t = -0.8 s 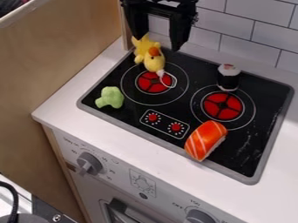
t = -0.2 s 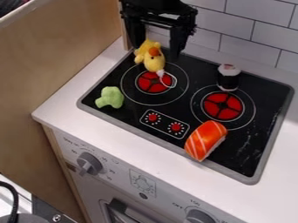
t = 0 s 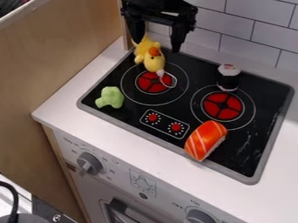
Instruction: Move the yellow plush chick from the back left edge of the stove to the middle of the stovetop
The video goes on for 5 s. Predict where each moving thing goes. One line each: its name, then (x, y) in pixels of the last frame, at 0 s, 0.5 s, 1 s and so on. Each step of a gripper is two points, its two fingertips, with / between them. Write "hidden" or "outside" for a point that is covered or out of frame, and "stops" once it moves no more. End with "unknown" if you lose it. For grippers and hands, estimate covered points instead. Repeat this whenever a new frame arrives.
yellow plush chick: (149, 54) (149, 54) (148, 53) (147, 52) (150, 54) (154, 57) (159, 60) (166, 64) (173, 68) (175, 79) (173, 94)
black robot gripper: (138, 43)/(176, 53) (132, 47)/(166, 55) (128, 49)/(162, 56) (131, 52)/(160, 57) (137, 53)/(161, 58) (143, 53)/(164, 59) (149, 53)/(166, 61) (156, 57)/(173, 65) (163, 61)/(180, 70) (165, 72)/(182, 82) (165, 88)/(180, 98)

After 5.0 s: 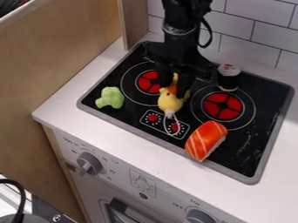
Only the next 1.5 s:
yellow plush chick: (173, 94) (171, 92) (168, 90) (166, 89)
black robot gripper: (165, 88)/(180, 98) (156, 76)/(178, 87) (147, 64)/(177, 75) (139, 54)/(176, 66)

